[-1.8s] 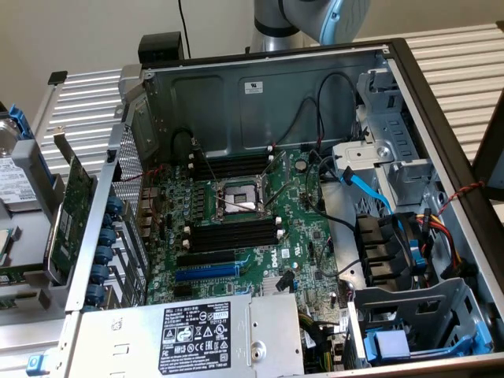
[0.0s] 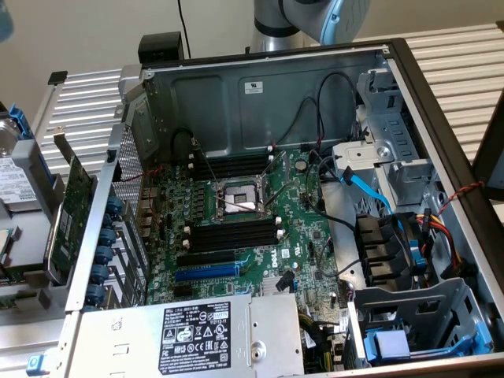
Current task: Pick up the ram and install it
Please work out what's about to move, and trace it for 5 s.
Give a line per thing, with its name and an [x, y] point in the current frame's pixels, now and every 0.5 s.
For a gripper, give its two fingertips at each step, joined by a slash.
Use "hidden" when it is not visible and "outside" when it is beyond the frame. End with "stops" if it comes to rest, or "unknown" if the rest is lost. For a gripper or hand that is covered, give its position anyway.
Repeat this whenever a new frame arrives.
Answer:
green RAM stick: [2, 302] [2, 302] [2, 302] [2, 302] [1, 296] [0, 288] [0, 277] [0, 266] [0, 255] [0, 243] [0, 229]

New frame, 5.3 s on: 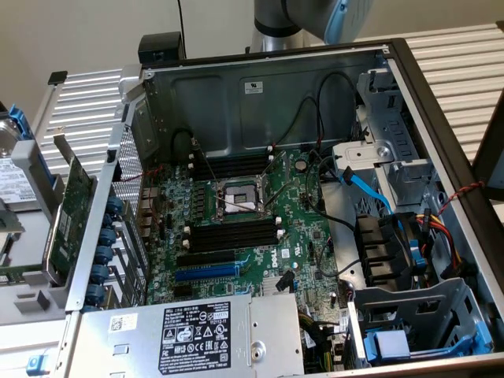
green RAM stick: [0, 221] [0, 208] [0, 194] [0, 181] [2, 170] [9, 160] [21, 153] [32, 151] [46, 146] [60, 140] [74, 136]
black two-finger gripper: outside outside outside [0, 181]/[2, 175] [7, 173]/[10, 167] [19, 164]/[23, 158] [33, 156]/[37, 150] [45, 154]/[49, 147] [59, 150]/[63, 143] [74, 144]/[78, 138] [89, 139]/[92, 133]

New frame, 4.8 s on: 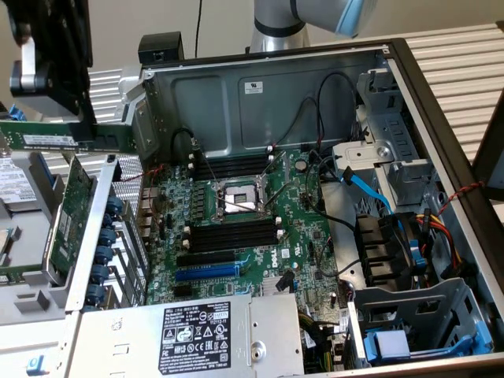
green RAM stick: [68, 137] [83, 133] [97, 130] [110, 126] [121, 125] [134, 122] [152, 116] [171, 110] [186, 102] [192, 98] [197, 95]
black two-finger gripper: [83, 141]/[87, 135] [98, 137]/[101, 131] [112, 133]/[115, 127] [126, 130]/[128, 123] [137, 128]/[139, 121] [150, 125]/[152, 118] [169, 118]/[170, 112] [187, 111]/[188, 105] [202, 103]/[203, 97] [209, 99]/[209, 92] [213, 95]/[214, 89]

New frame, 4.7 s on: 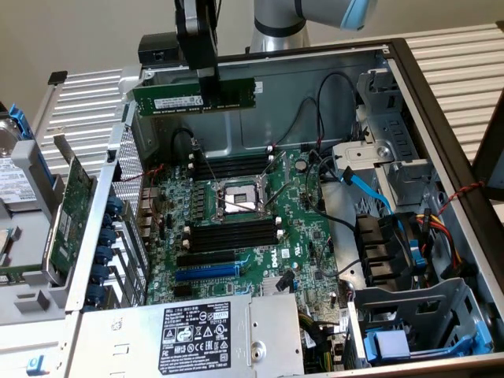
green RAM stick: [194, 97] [198, 94] [204, 89] [208, 79] [210, 76] [210, 76] [210, 77] [210, 78] [209, 79] [210, 83] [211, 88]
black two-finger gripper: [211, 97]/[212, 91] [215, 94]/[215, 88] [220, 89]/[221, 83] [224, 79]/[225, 73] [226, 75]/[226, 70] [225, 76]/[225, 70] [225, 76]/[225, 71] [225, 77]/[225, 72] [224, 78]/[224, 72] [225, 82]/[225, 77] [226, 87]/[226, 82]

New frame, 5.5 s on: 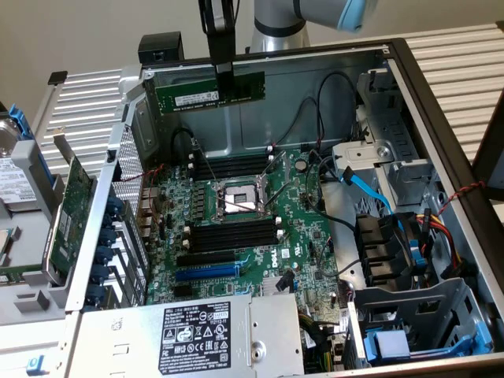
green RAM stick: [211, 92] [214, 97] [216, 101] [219, 106] [221, 110] [222, 115] [223, 120] [224, 125] [224, 128] [224, 131] [225, 137]
black two-finger gripper: [226, 91]/[226, 86] [228, 96]/[228, 91] [230, 101]/[230, 95] [232, 106]/[232, 100] [234, 110]/[234, 105] [235, 115]/[235, 110] [237, 120]/[237, 115] [238, 125]/[238, 120] [238, 128]/[238, 123] [238, 131]/[238, 126] [238, 136]/[238, 131]

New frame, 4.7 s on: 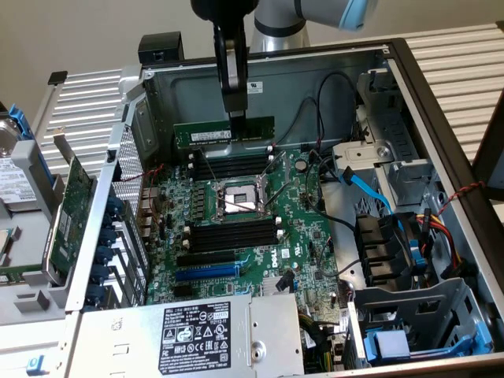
green RAM stick: [224, 132] [225, 140] [226, 147] [227, 154] [227, 161] [228, 167] [228, 172] [229, 176] [229, 181] [229, 186] [230, 189]
black two-finger gripper: [238, 132]/[238, 127] [238, 139]/[238, 134] [239, 146]/[239, 141] [239, 154]/[239, 148] [240, 160]/[240, 155] [240, 166]/[240, 161] [241, 172]/[241, 166] [241, 176]/[241, 171] [241, 181]/[241, 175] [242, 185]/[242, 179] [242, 188]/[242, 183]

